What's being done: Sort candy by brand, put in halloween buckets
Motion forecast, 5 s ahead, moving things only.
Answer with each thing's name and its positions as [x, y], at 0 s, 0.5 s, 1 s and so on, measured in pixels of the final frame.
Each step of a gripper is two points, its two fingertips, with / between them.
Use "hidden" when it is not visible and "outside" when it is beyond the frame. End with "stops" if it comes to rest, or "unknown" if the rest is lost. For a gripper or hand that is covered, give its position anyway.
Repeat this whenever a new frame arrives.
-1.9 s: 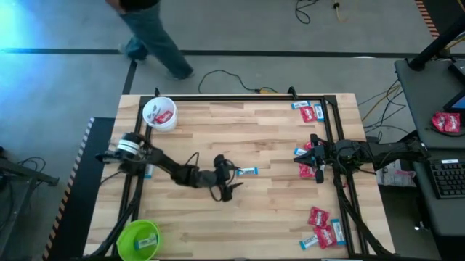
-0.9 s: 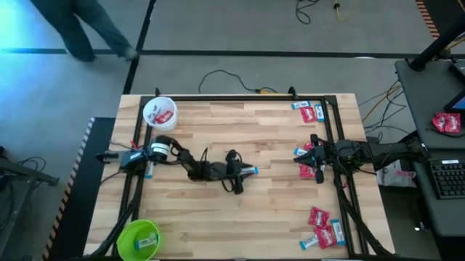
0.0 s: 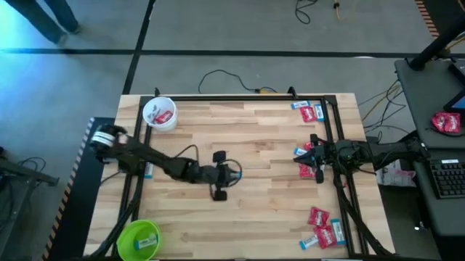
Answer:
blue and white candy bar: [232, 174] [198, 202] hidden hidden hidden hidden hidden [151, 237] stops
robot's left gripper: [239, 173]/[239, 177] [204, 202]/[203, 207] [160, 230]/[159, 234] [145, 245]/[145, 249] [147, 241]/[148, 248] [154, 231]/[154, 242] [162, 184]/[162, 192] [151, 161]/[152, 168] [154, 162]/[155, 167] [150, 163]/[152, 168] [147, 162]/[149, 167]

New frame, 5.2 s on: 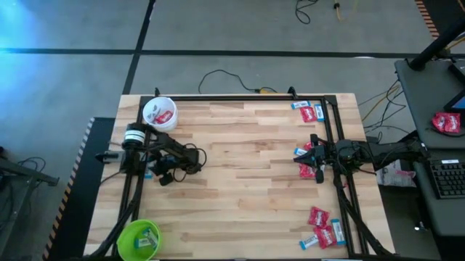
blue and white candy bar: [149, 167] [149, 167] [149, 167] [149, 167] [180, 182] [213, 188] [219, 189] [219, 189] [220, 189] [220, 188] [215, 191]
robot's left gripper: [146, 162]/[147, 167] [156, 171]/[157, 176] [149, 167]/[150, 170] [147, 166]/[147, 166] [178, 179]/[178, 179] [212, 187]/[214, 192] [224, 186]/[229, 197] [221, 181]/[224, 191] [222, 181]/[226, 191] [223, 184]/[225, 191] [221, 187]/[222, 191]

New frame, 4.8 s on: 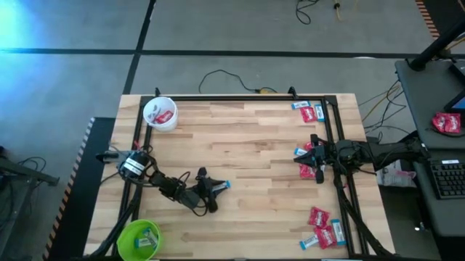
blue and white candy bar: [219, 187] [209, 196] [167, 221] hidden hidden [145, 245] stops
robot's left gripper: [223, 185]/[224, 189] [217, 194]/[216, 199] [174, 221]/[172, 225] [153, 242]/[153, 247] [145, 244]/[147, 256] [199, 222]/[200, 236] [218, 196]/[218, 206] [215, 180]/[215, 189] [218, 156]/[219, 165] [210, 173]/[209, 182] [204, 171]/[205, 181]

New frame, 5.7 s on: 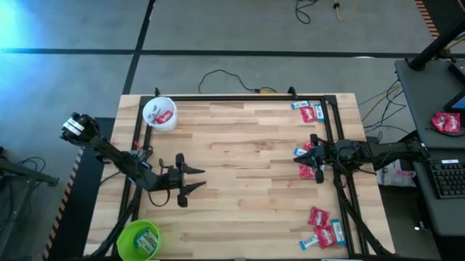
blue and white candy bar: [304, 154] hidden hidden hidden [304, 154] hidden [233, 176] [231, 177] [231, 178] [228, 177] [220, 173]
robot's left gripper: [205, 172]/[206, 182] [207, 179]/[207, 188] [206, 175]/[207, 181] [207, 175]/[207, 181] [208, 189]/[207, 196] [208, 187]/[207, 194] [211, 166]/[213, 175] [220, 175]/[224, 188] [225, 172]/[232, 183] [220, 169]/[227, 179] [211, 166]/[217, 177]
robot's right gripper: [294, 161]/[294, 161] [294, 153]/[294, 153] [298, 129]/[298, 129] [291, 144]/[292, 143] [301, 154]/[306, 151] [270, 153]/[271, 152] [255, 149]/[257, 144] [242, 164]/[243, 156] [238, 169]/[238, 159] [237, 175]/[237, 166] [237, 173]/[237, 164]

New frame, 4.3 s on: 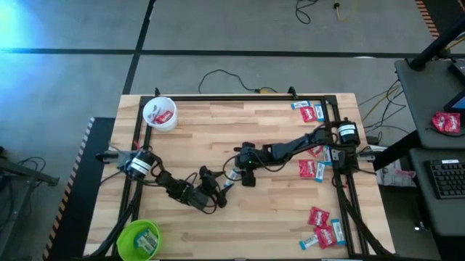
blue and white candy bar: [231, 178] [223, 175] [220, 173] [220, 173] [218, 172] [217, 172] [216, 173] [216, 175] hidden hidden hidden
robot's left gripper: [226, 172]/[233, 183] [211, 165]/[217, 174] [215, 169]/[221, 180] [216, 168]/[219, 180] [218, 170]/[220, 178] [208, 172]/[209, 176] [205, 171]/[206, 175] [215, 169]/[215, 174] [198, 202]/[198, 207] [155, 239]/[156, 245] [139, 236]/[142, 241]
robot's right gripper: [236, 174]/[236, 165] [238, 174]/[237, 165] [238, 173]/[238, 164] [239, 174]/[239, 165] [236, 173]/[236, 164] [224, 151]/[225, 142] [225, 149]/[226, 140] [237, 151]/[238, 142] [245, 169]/[245, 159] [247, 188]/[246, 177] [247, 191]/[246, 180]

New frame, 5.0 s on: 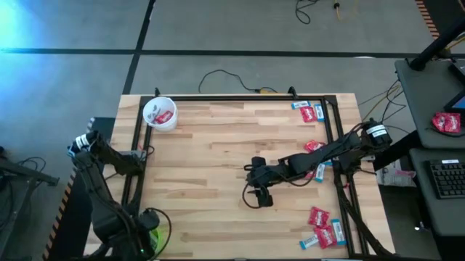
red candy packet: [307, 169] [307, 169] [307, 169] [307, 169] [260, 185] [236, 190] [232, 191] [227, 183] [222, 175] hidden hidden
robot's left gripper: [139, 236]/[142, 241] [139, 230]/[144, 242] [190, 190]/[190, 204] [220, 172]/[220, 184] [224, 176]/[225, 187] [230, 180]/[232, 193] [234, 187]/[236, 199] [225, 176]/[228, 183] [214, 153]/[216, 156] [162, 107]/[164, 108] [154, 107]/[161, 111]
robot's right gripper: [247, 191]/[246, 180] [247, 186]/[245, 175] [282, 173]/[285, 163] [307, 170]/[311, 162] [262, 181]/[265, 173] [252, 188]/[254, 178] [255, 192]/[256, 182] [250, 189]/[251, 179] [248, 185]/[249, 175] [246, 186]/[248, 177] [253, 187]/[255, 177]

